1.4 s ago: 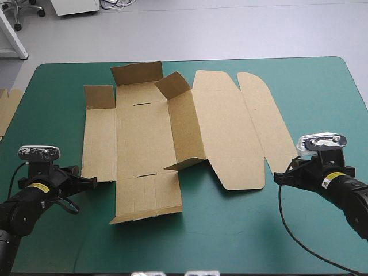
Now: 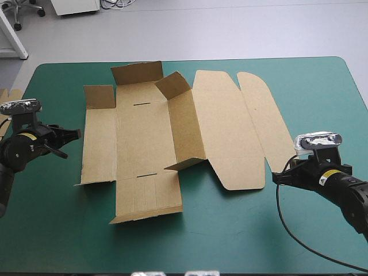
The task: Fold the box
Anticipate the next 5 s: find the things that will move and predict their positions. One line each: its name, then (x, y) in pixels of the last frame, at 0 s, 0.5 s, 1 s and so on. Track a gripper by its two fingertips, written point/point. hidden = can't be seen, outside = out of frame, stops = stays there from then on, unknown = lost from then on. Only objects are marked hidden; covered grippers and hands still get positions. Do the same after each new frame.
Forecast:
brown cardboard box: (182, 137) (182, 137) (182, 137) (182, 137) (182, 137) (182, 137) (182, 135) (184, 130) (189, 141) (195, 160) (194, 168)
left gripper: (54, 126)/(58, 127) (65, 133)/(65, 137) (77, 139)/(71, 148) (88, 146)/(78, 158) (98, 148)/(90, 156) (107, 150)/(102, 155) (114, 149)/(110, 153) (110, 142)/(108, 145) (117, 136)/(116, 137) (129, 131)/(129, 130) (135, 127)/(137, 124)

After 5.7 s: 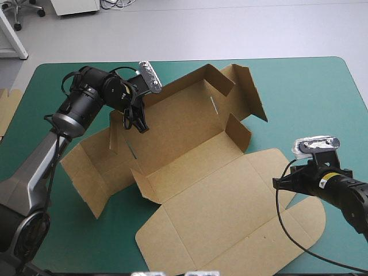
brown cardboard box: (197, 175) (202, 181) (201, 186) (194, 188) (188, 190) (182, 192) stops
left gripper: (144, 132)/(147, 129) (155, 143)/(156, 140) (151, 156)/(151, 153) (149, 156)/(148, 153) (147, 156)/(146, 153) stops
right gripper: (290, 168)/(294, 167) (288, 168)/(291, 167) (285, 168)/(288, 167) (282, 152)/(286, 151) (280, 136)/(284, 135) (278, 120)/(282, 118) (272, 99)/(275, 97) (254, 94)/(256, 92) (250, 100)/(252, 98) (251, 111)/(253, 108) (250, 124)/(251, 122)

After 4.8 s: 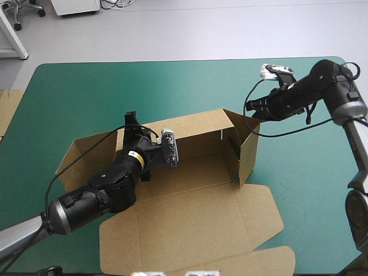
right gripper: (252, 118)/(254, 116) (247, 132)/(248, 130) (237, 146)/(239, 143) (227, 157)/(229, 155) (223, 158)/(225, 156) (224, 161)/(226, 159) (224, 163)/(226, 160) (220, 161)/(222, 159) (217, 156)/(221, 155) (216, 151)/(224, 148) (216, 150)/(227, 146)

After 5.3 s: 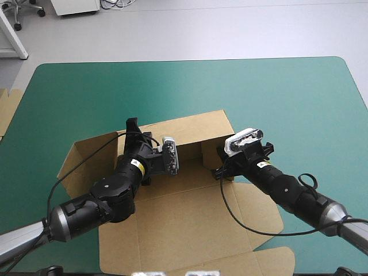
brown cardboard box: (179, 195) (179, 195) (180, 198) (181, 200) (182, 198) (182, 198) (182, 198) (183, 194) (203, 189) (211, 182) (212, 177)
left gripper: (147, 156)/(146, 152) (147, 156)/(146, 152) (149, 163)/(147, 156) (151, 178)/(148, 161) (148, 185)/(138, 158) (135, 166)/(108, 141) (86, 115)/(64, 108) (64, 107)/(45, 104) (66, 107)/(48, 104) stops
right gripper: (217, 149)/(227, 145) (221, 149)/(228, 146) (224, 149)/(228, 147) (223, 149)/(228, 147) (221, 148)/(226, 146) (221, 148)/(226, 146) (222, 148)/(226, 146) (226, 143)/(231, 141) (246, 135)/(250, 134) (253, 124)/(258, 123) (253, 116)/(258, 115)

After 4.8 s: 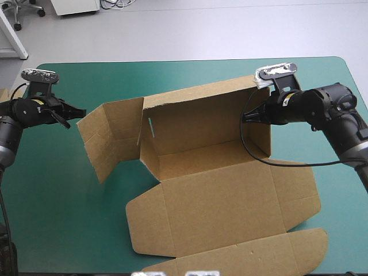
brown cardboard box: (212, 177) (212, 178) (212, 179) (211, 180) (211, 181) (211, 181) (211, 180) (211, 180) (207, 182) (212, 179) (209, 170)
right gripper: (255, 117)/(259, 116) (251, 115)/(256, 114) (246, 114)/(252, 113) (241, 116)/(252, 114) (238, 114)/(254, 112) (254, 120)/(269, 117) (248, 130)/(263, 127) (242, 132)/(257, 130) (242, 133)/(250, 132) (247, 128)/(253, 127) (249, 119)/(254, 118)

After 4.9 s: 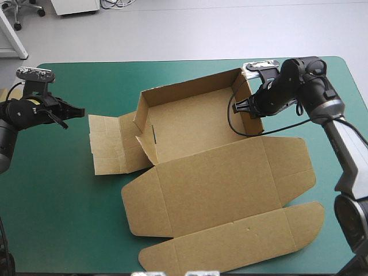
brown cardboard box: (210, 168) (205, 176) (201, 181) (204, 182) (205, 182) (205, 182) (207, 179) (212, 168) (219, 139) (223, 130) (228, 130)
left gripper: (67, 105)/(49, 102) (68, 105)/(49, 101) (69, 105)/(49, 101) (68, 105)/(49, 101) (68, 105)/(49, 101) (68, 106)/(48, 101) (67, 106)/(48, 102) (66, 104)/(46, 99) (64, 94)/(41, 87) (70, 85)/(47, 75) (76, 84)/(67, 70)
right gripper: (251, 117)/(256, 116) (244, 124)/(249, 122) (240, 128)/(246, 126) (237, 127)/(250, 124) (231, 126)/(252, 121) (229, 121)/(248, 117) (235, 121)/(247, 118) (246, 115)/(253, 112) (272, 89)/(278, 88) (286, 78)/(292, 77) (295, 76)/(301, 75)

